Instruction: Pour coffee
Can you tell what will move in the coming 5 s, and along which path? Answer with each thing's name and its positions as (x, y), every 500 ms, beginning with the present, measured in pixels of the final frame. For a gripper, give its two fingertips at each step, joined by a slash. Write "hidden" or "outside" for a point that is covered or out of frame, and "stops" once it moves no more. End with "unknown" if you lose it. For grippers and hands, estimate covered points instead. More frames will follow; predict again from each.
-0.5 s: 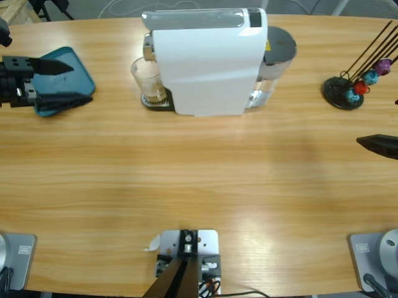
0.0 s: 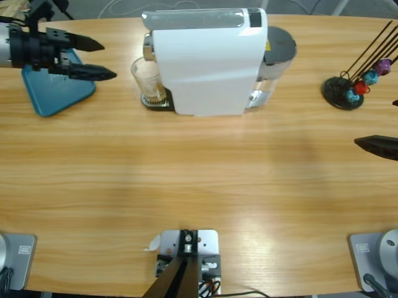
robot's left gripper: (92, 47)/(102, 74) (113, 41)/(119, 68) (126, 50)/(129, 78) (130, 54)/(133, 81) (132, 44)/(136, 72) (133, 46)/(137, 73) (135, 48)/(141, 76) (135, 47)/(141, 75) (119, 48)/(126, 78) (126, 53)/(132, 84) (131, 58)/(137, 87)
robot's right gripper: (374, 143)/outside (369, 145)/outside (365, 144)/outside (364, 143)/outside (360, 140)/(397, 102) stops

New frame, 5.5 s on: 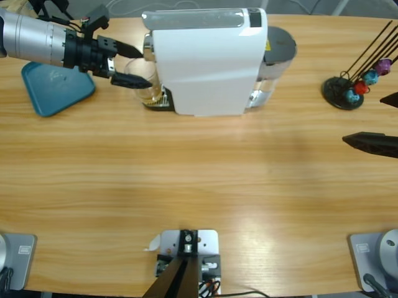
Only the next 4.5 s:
clear glass cup: (144, 81) (144, 81) (144, 81) (144, 81) (144, 80) (134, 76) (108, 64) (52, 59) (48, 65) (50, 69)
robot's left gripper: (133, 54)/(139, 82) (120, 46)/(128, 75) (125, 54)/(133, 82) (131, 57)/(138, 84) (138, 59)/(144, 84) (142, 69)/(142, 71) (132, 71)/(132, 71) (29, 44)/(29, 44) (40, 55)/(40, 55) (28, 58)/(56, 62)

